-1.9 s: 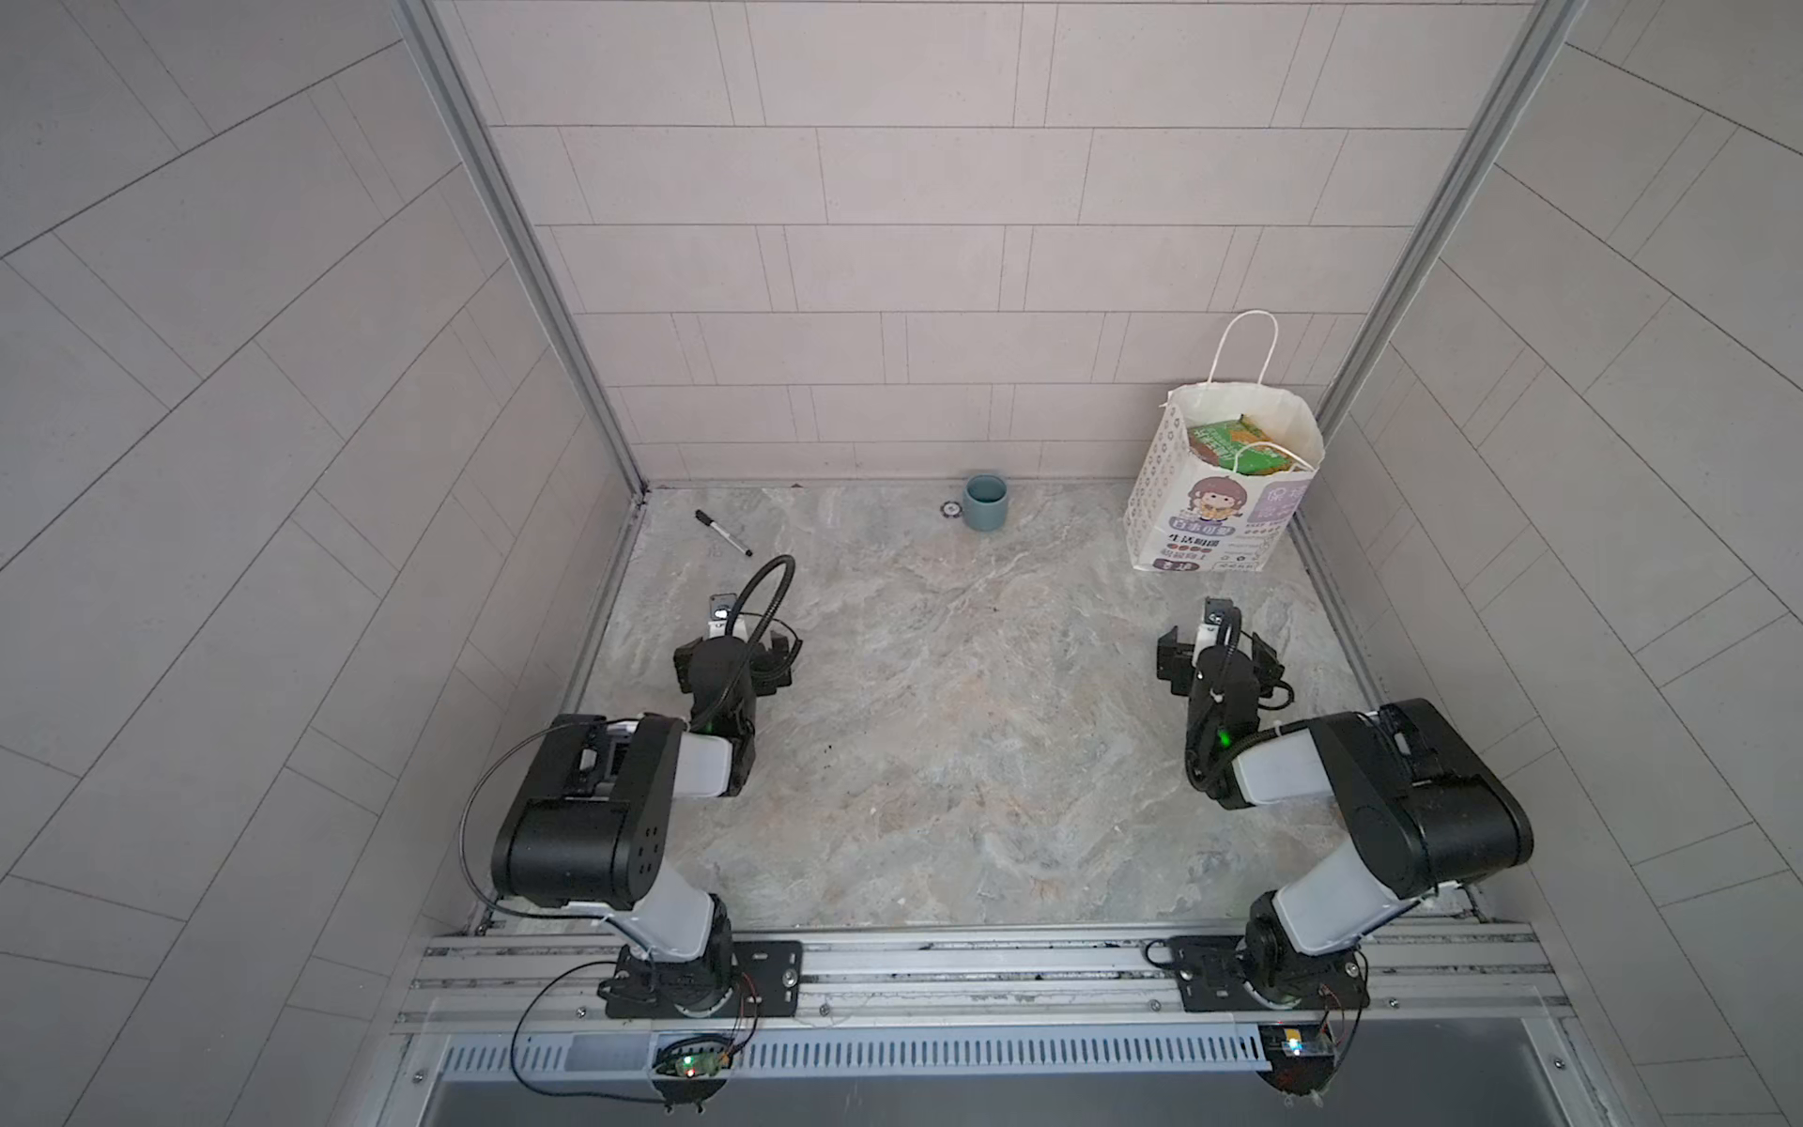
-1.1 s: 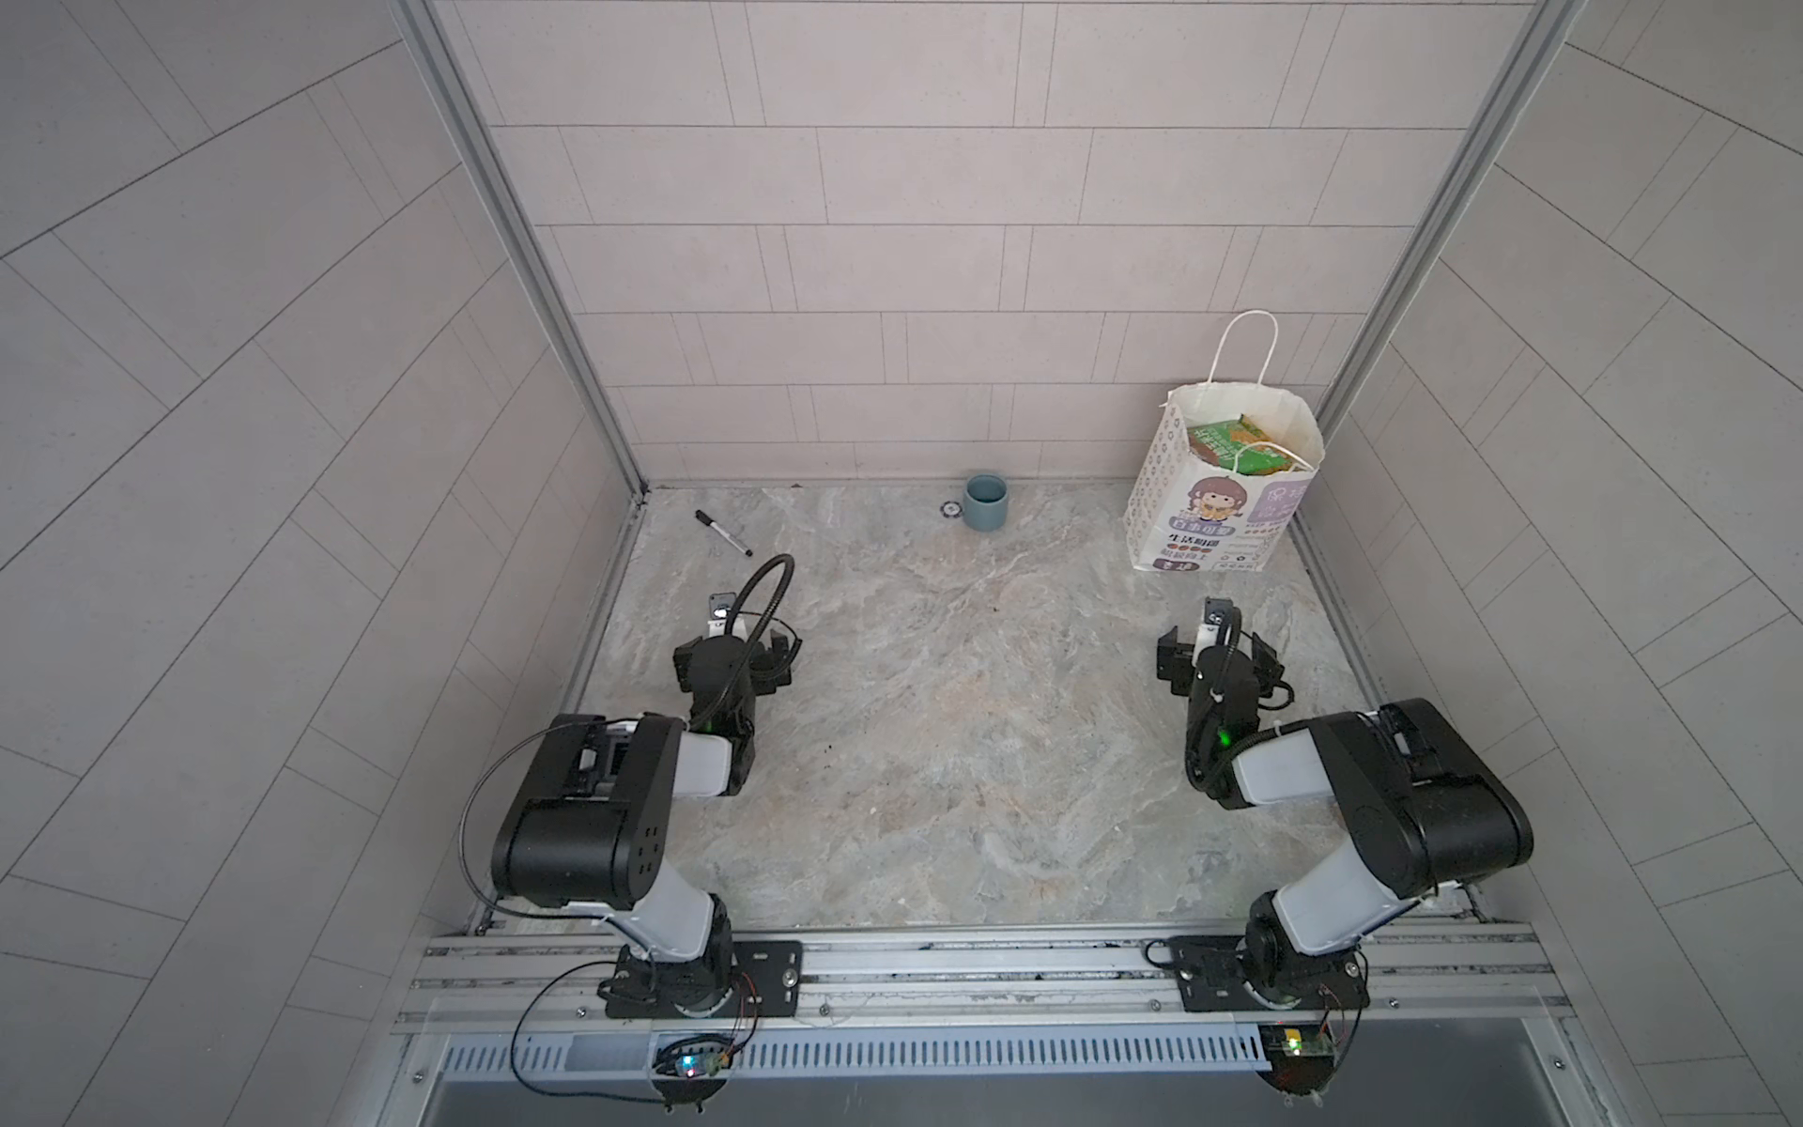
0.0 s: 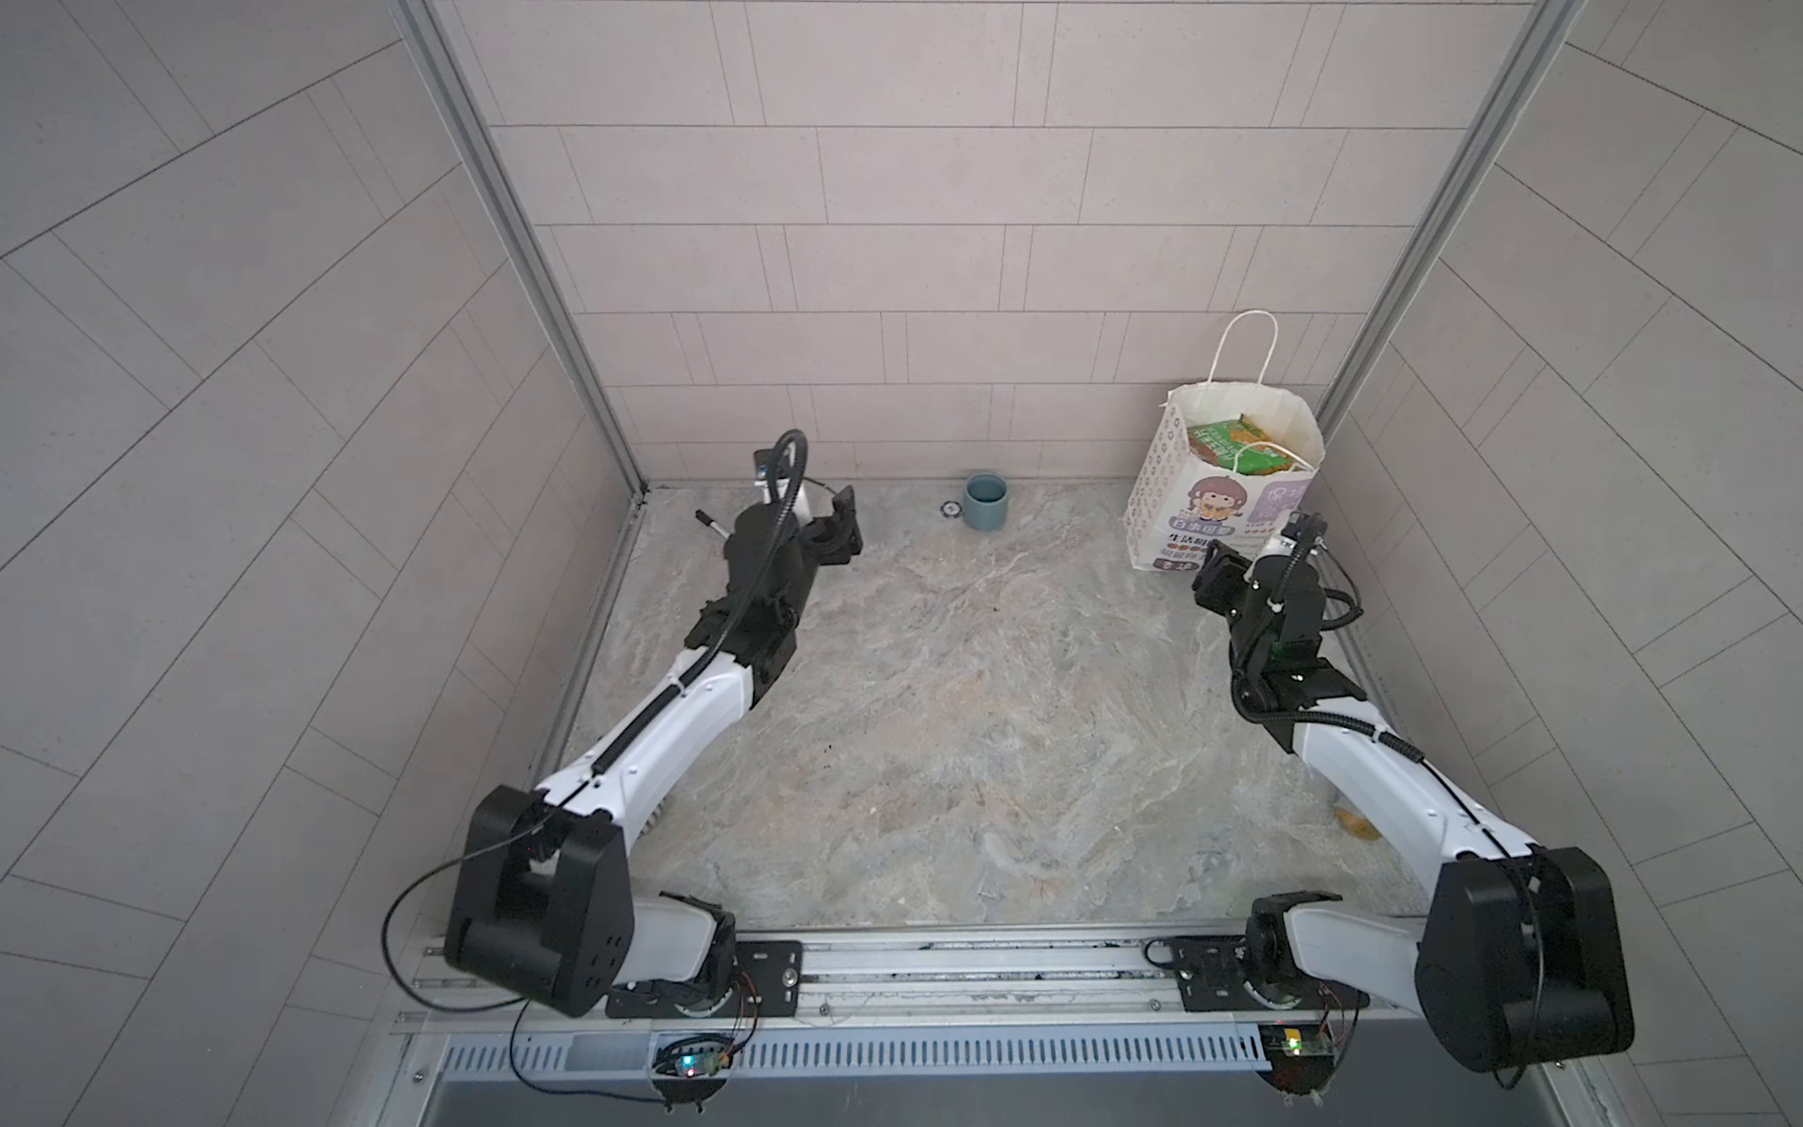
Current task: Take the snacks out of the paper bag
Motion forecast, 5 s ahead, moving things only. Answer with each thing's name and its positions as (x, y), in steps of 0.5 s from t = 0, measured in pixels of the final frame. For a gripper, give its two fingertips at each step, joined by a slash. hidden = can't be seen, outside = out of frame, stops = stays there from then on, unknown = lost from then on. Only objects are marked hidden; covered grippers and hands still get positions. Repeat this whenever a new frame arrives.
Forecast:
white printed paper bag: (1220, 482) (1220, 482) (1220, 482) (1220, 482) (1220, 482) (1199, 488) (1174, 496) (1145, 505) (1117, 517) (1071, 534) (969, 567)
green snack packet: (1237, 448) (1237, 448) (1237, 448) (1237, 448) (1237, 448) (1215, 453) (1188, 460) (1157, 471) (1125, 485) (1075, 505) (958, 542)
large yellow snack pouch: hidden hidden hidden hidden hidden hidden (1183, 473) (1163, 482) (1131, 496) (1083, 516) (976, 553)
left gripper: (766, 496)/(848, 490) (938, 510)/(995, 521) (941, 516)/(995, 527) (950, 525)/(1004, 536) (954, 543)/(1006, 554) (938, 553)/(990, 563) (916, 560)/(971, 569) (888, 569)/(948, 577) (869, 579)/(933, 587) (859, 587)/(923, 594) (814, 560)/(878, 558)
right gripper: (1209, 547)/(1282, 561) (1271, 549)/(1318, 555) (1330, 518)/(1366, 527) (1318, 479)/(1348, 487) (1302, 493)/(1321, 504) (1280, 501)/(1296, 513) (1257, 503)/(1272, 517) (1235, 509)/(1247, 523) (1205, 526)/(1216, 540) (1158, 544)/(1163, 562) (1041, 596)/(1062, 625)

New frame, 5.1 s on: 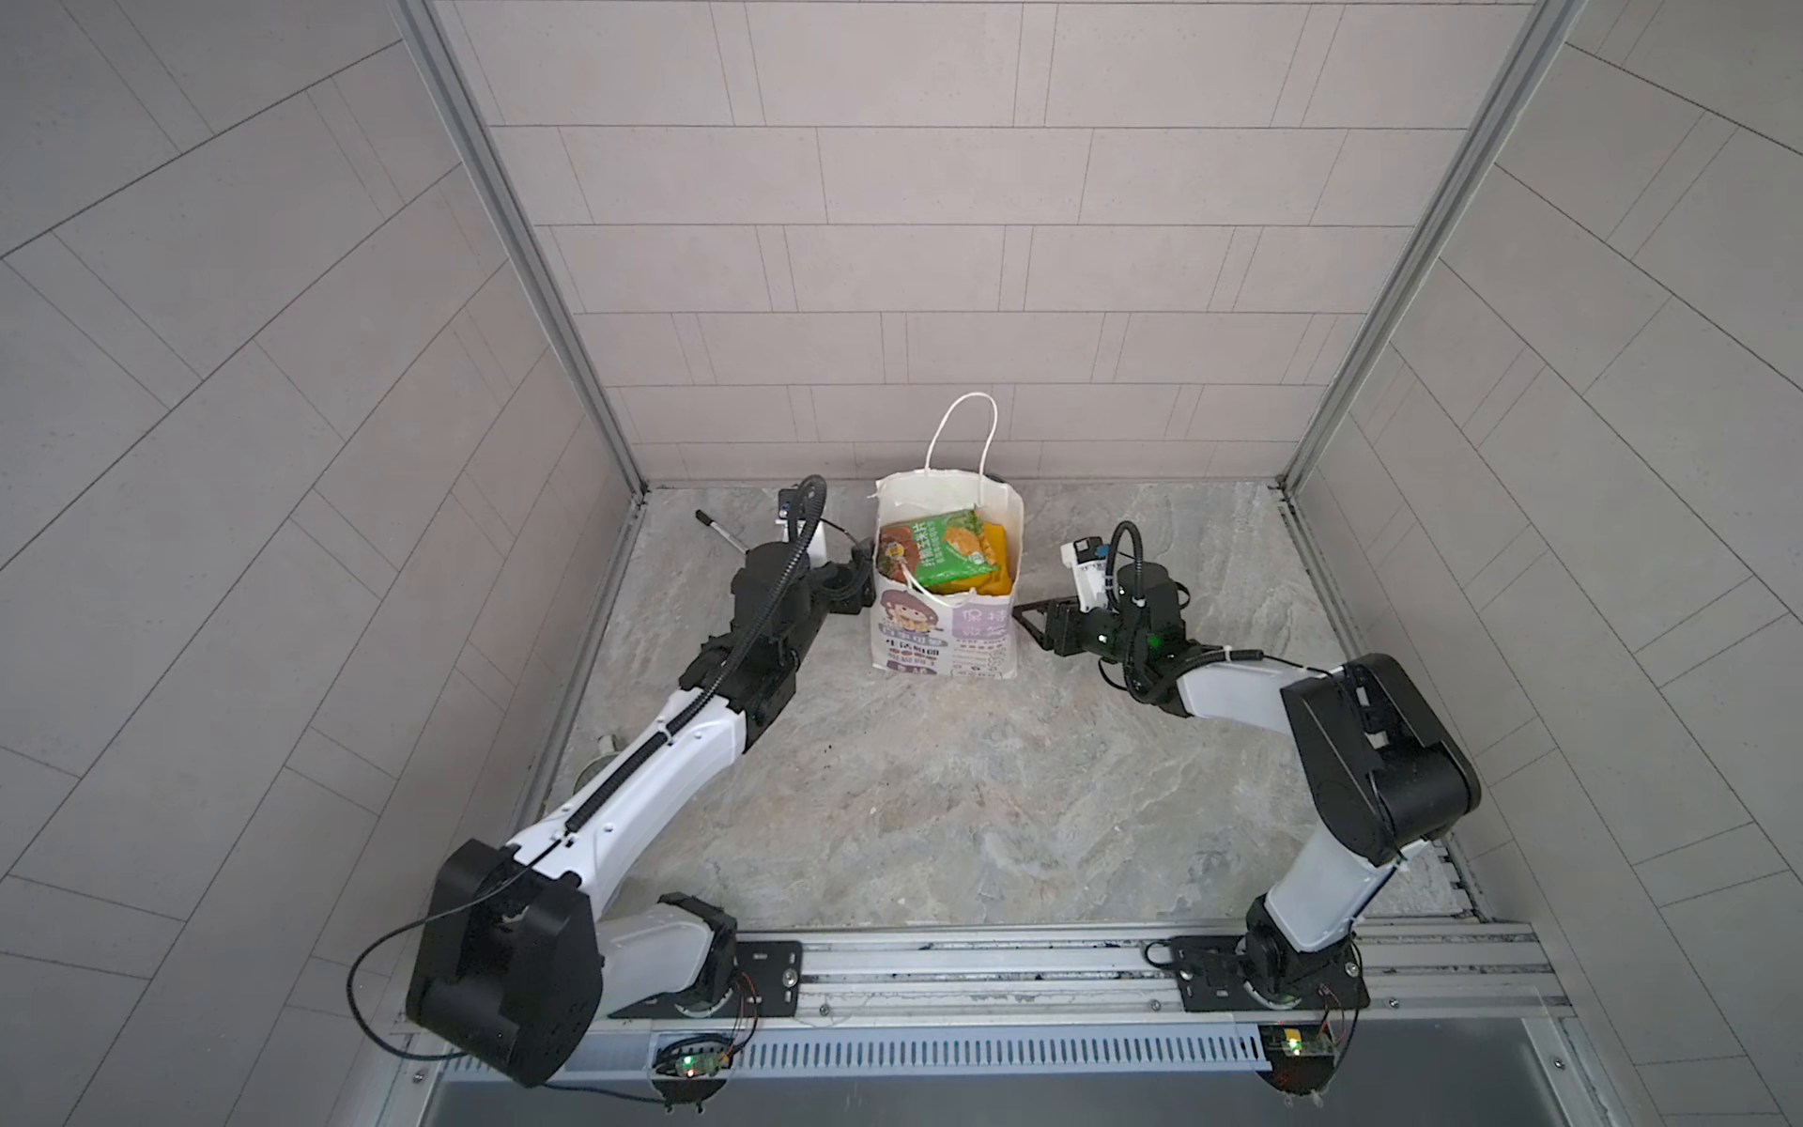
white printed paper bag: (947, 575) (944, 578) (944, 578) (944, 578) (944, 578) (944, 578) (961, 563) (965, 574) (974, 593) (962, 610) (961, 611)
green snack packet: (933, 549) (930, 552) (930, 552) (930, 552) (930, 552) (930, 552) (949, 538) (955, 570) (963, 604) stops
large yellow snack pouch: (952, 561) (949, 563) (949, 563) (949, 563) (949, 563) (949, 563) (966, 549) (970, 584) (972, 610) (964, 622) (961, 623)
left gripper: (803, 552)/(868, 549) (786, 533)/(851, 527) (809, 537)/(863, 531) (843, 563)/(871, 561) (848, 563)/(873, 561) (851, 561)/(868, 558) (848, 558)/(865, 555) (844, 558)/(863, 555) (880, 596)/(908, 608) (969, 619)/(1007, 648) (985, 630)/(1022, 667)
right gripper: (1014, 609)/(1040, 640) (1132, 507)/(1149, 544) (1039, 477)/(1066, 516) (987, 490)/(1010, 521) (980, 490)/(1006, 518) (986, 487)/(1000, 504) (1006, 473)/(1017, 487) (1014, 508)/(1025, 520) (1014, 542)/(1026, 553) (1009, 552)/(1020, 563) (1009, 555)/(1020, 566)

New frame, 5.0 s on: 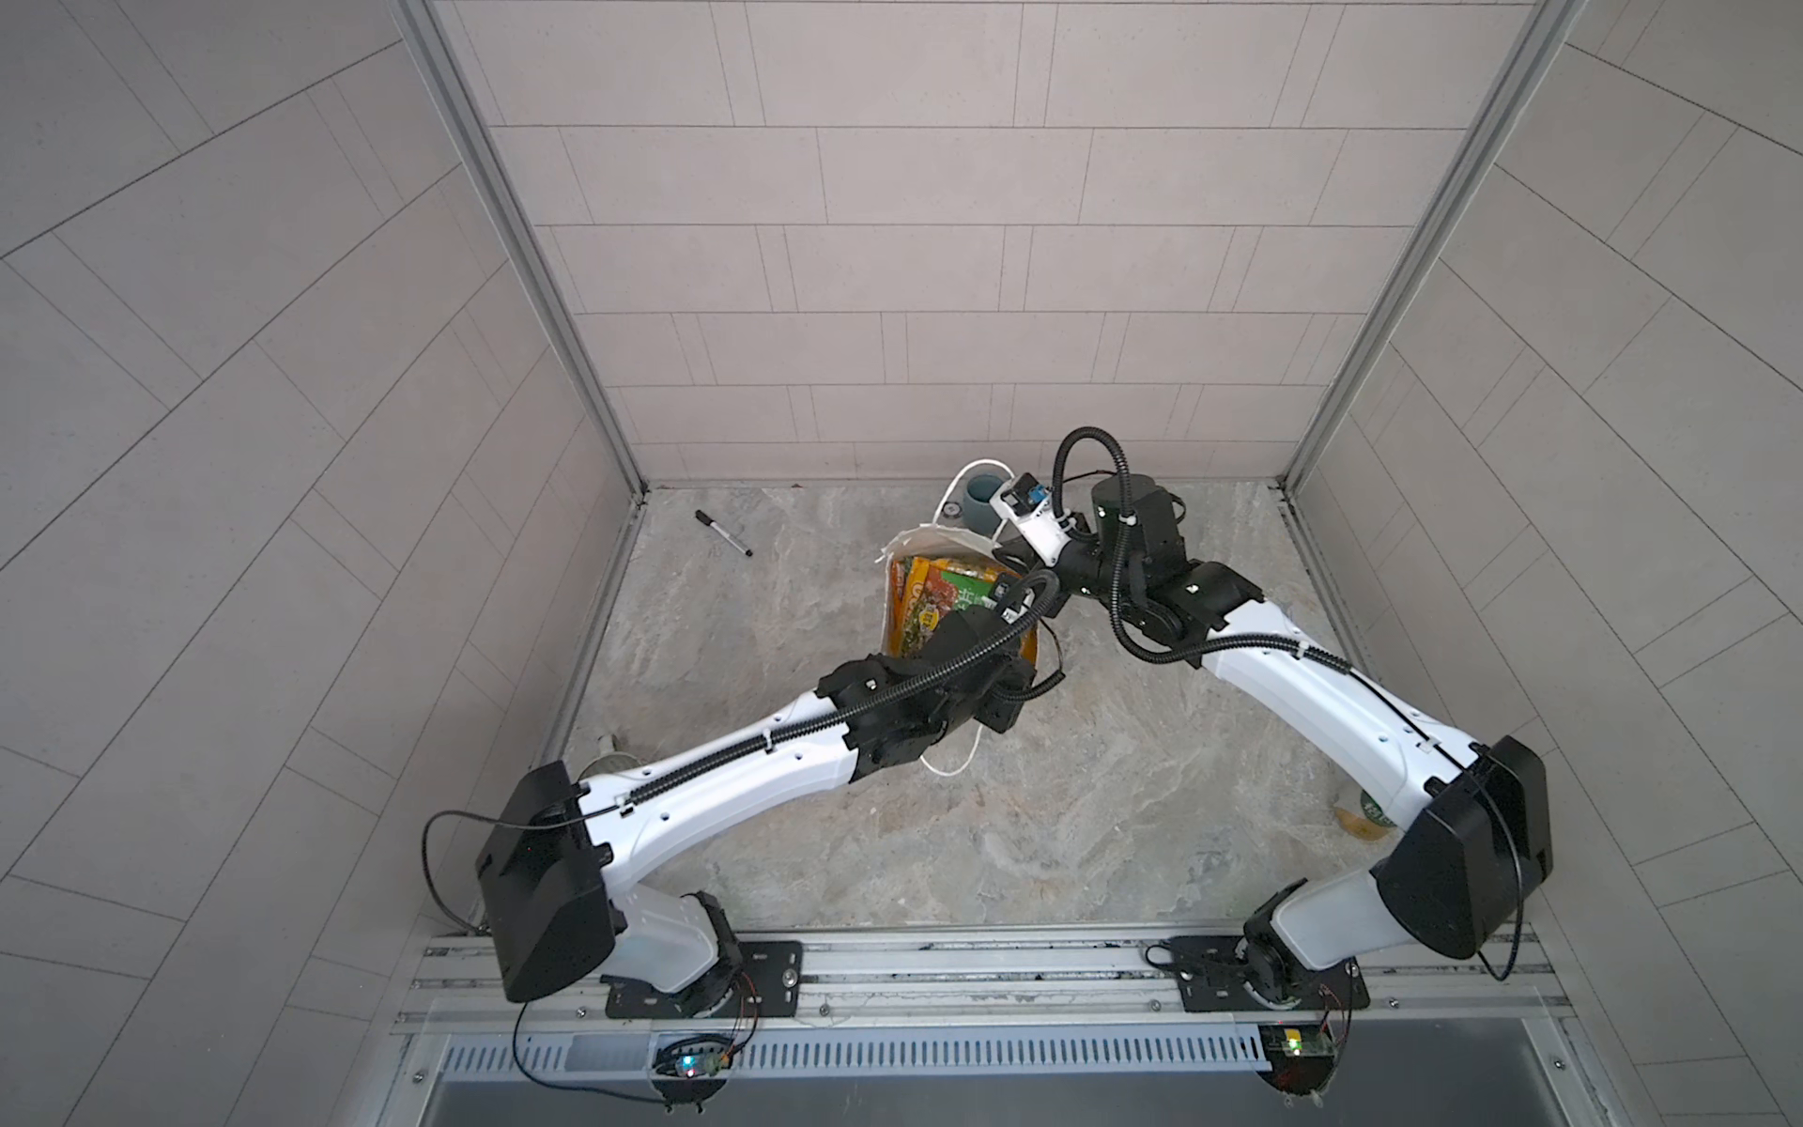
left gripper: (986, 631)/(1023, 668) (986, 625)/(1023, 659) (986, 623)/(1023, 657) (986, 621)/(1023, 655) (984, 615)/(1021, 648) (970, 598)/(1011, 629) (958, 583)/(1002, 613) stops

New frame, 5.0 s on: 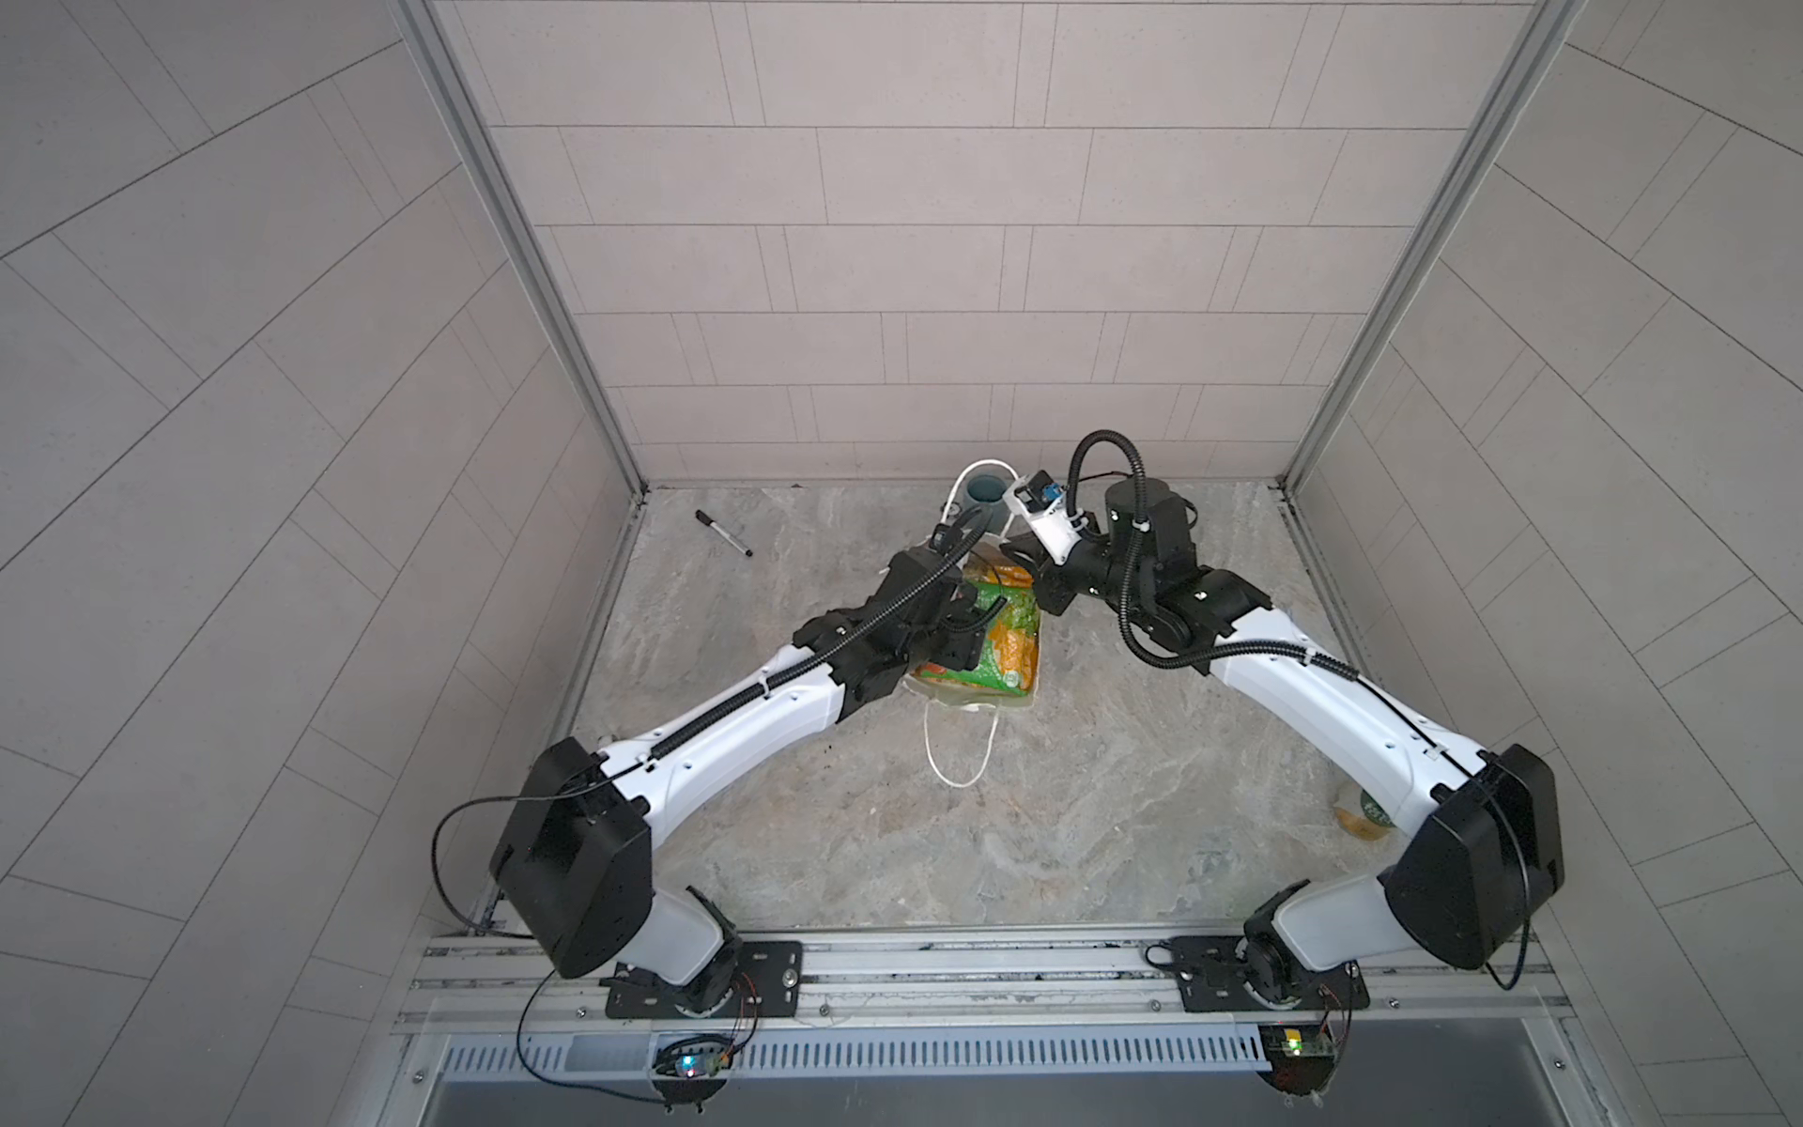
green snack packet: (969, 628) (975, 631) (978, 625) (933, 596) (772, 539) (750, 583) (740, 596) (733, 608) stops
left gripper: (969, 586)/(1000, 603) (980, 589)/(995, 597) (969, 583)/(980, 592) (890, 573)/(901, 581) (742, 532)/(756, 536) (722, 572)/(736, 572) (716, 580)/(730, 582) (709, 587)/(725, 589) (704, 590)/(732, 587) (713, 603)/(750, 597) (716, 599)/(752, 593)

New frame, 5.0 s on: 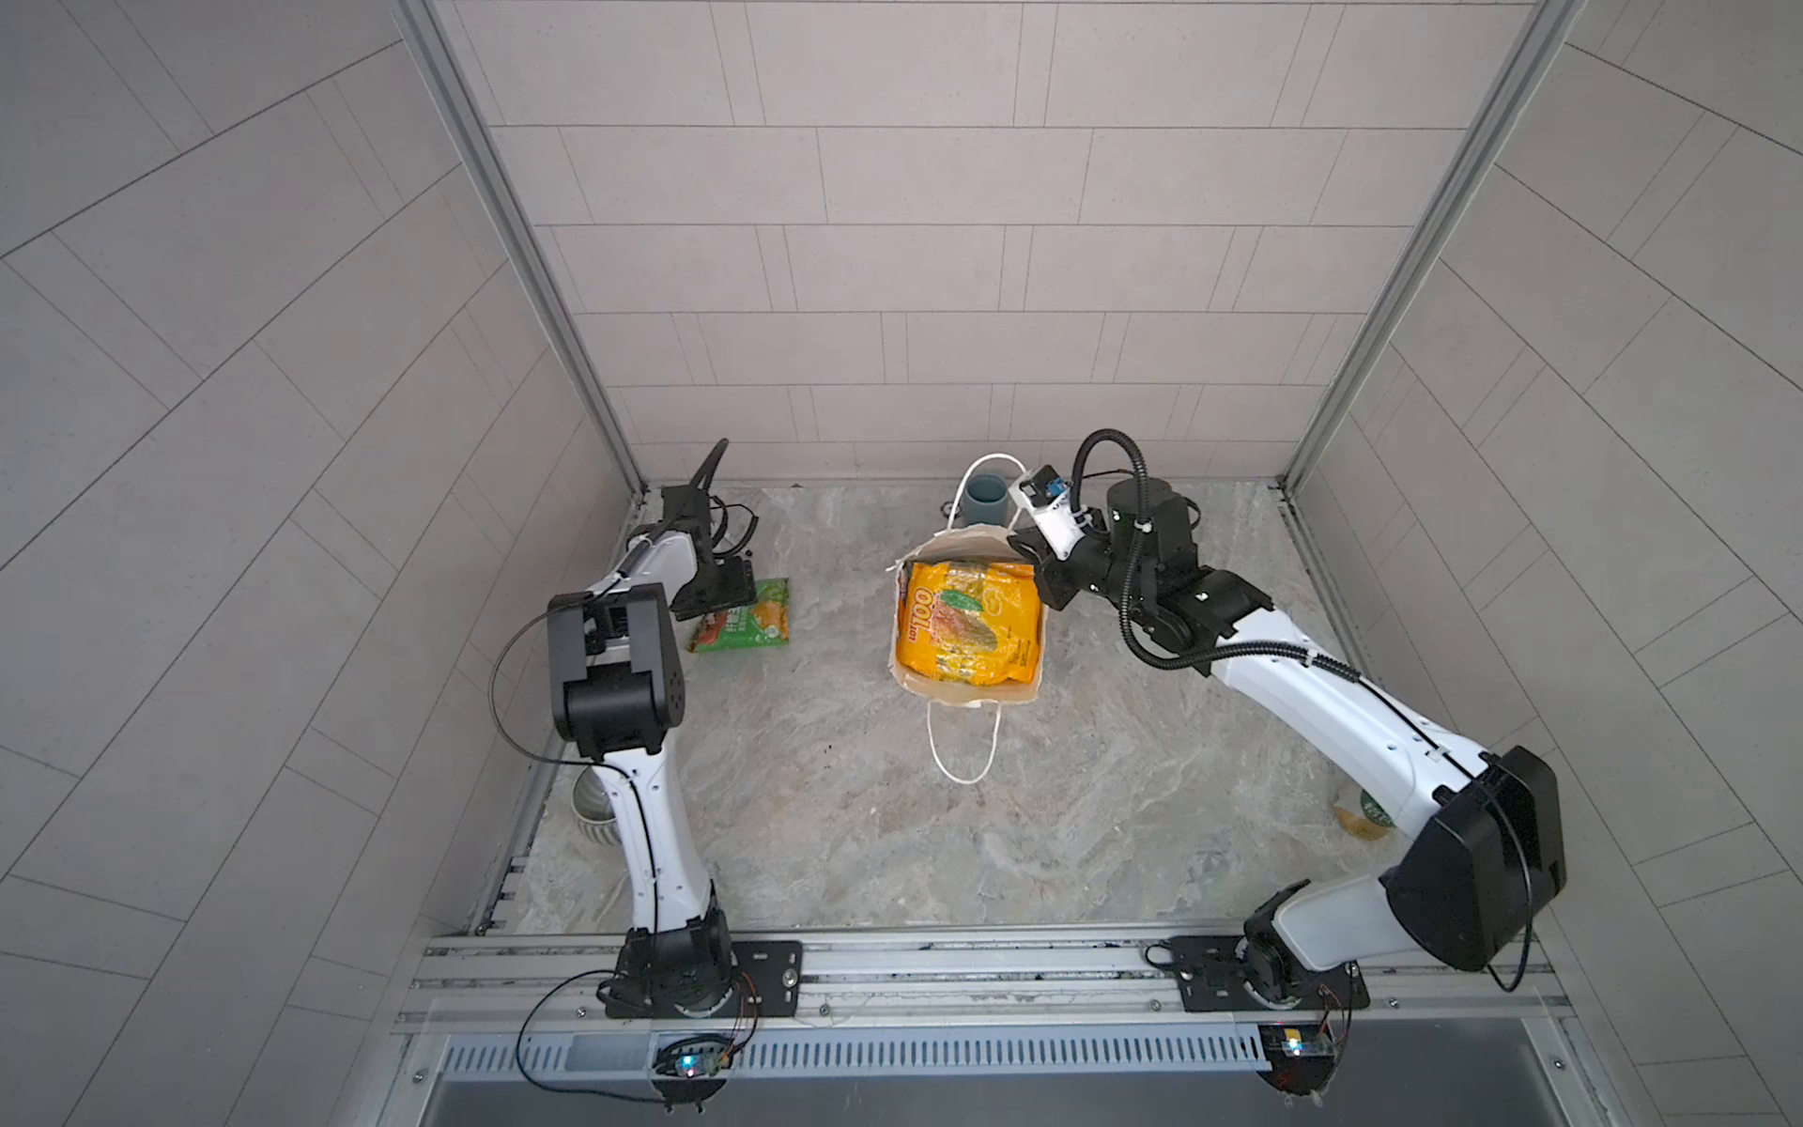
left gripper: (716, 600)/(752, 594) (718, 579)/(755, 576) (737, 601)/(771, 601) (743, 600)/(775, 600) (752, 516)/(801, 516) (908, 567)/(947, 590) (962, 608)/(992, 645) (967, 604)/(994, 638) (967, 604)/(991, 632) (964, 606)/(984, 629) (961, 608)/(977, 626)

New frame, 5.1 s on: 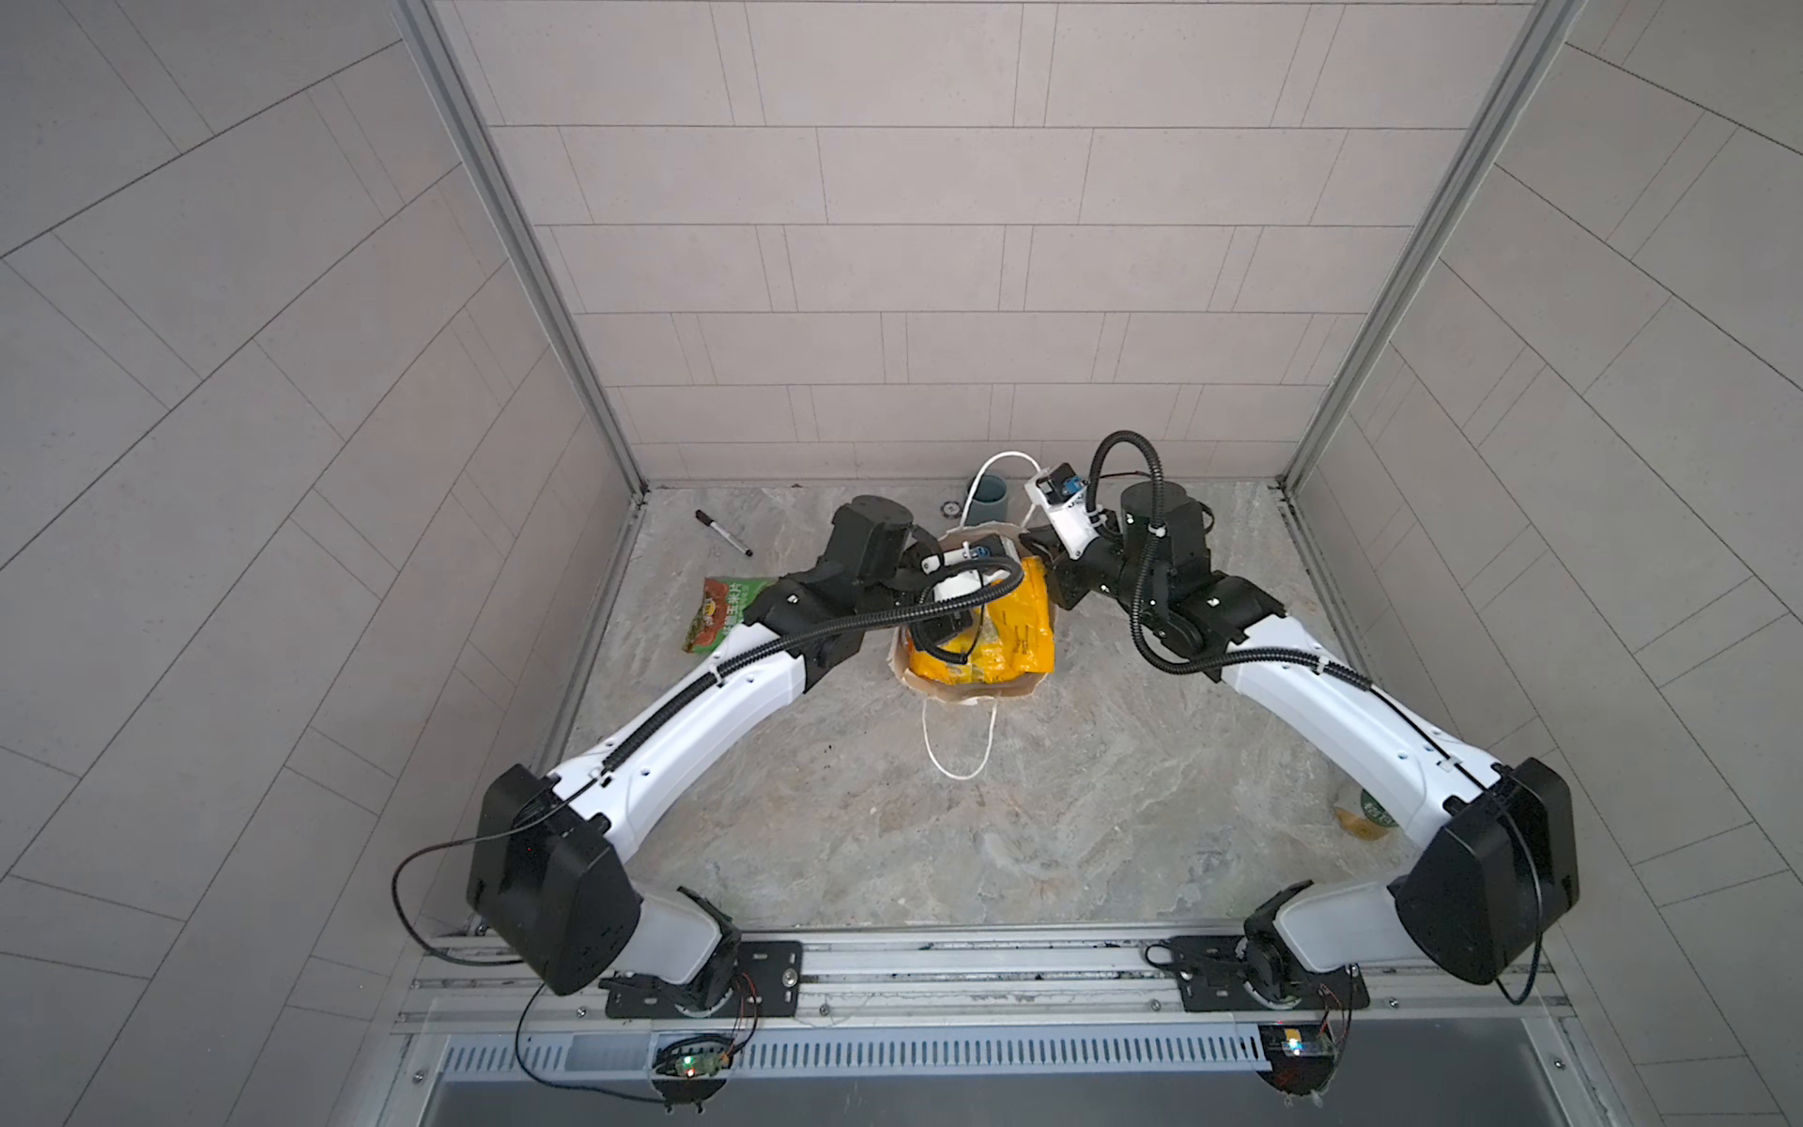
large yellow snack pouch: (983, 620) (997, 606) (920, 564) (763, 622) (742, 675) (732, 685) stops
left gripper: (961, 609)/(975, 625) (956, 578)/(968, 593) (869, 549)/(881, 561) (739, 605)/(754, 608) (729, 655)/(743, 658) (719, 665)/(740, 668) (707, 663)/(753, 666) (704, 656)/(777, 659) (717, 646)/(787, 649) (792, 570)/(859, 575) (896, 563)/(949, 586)

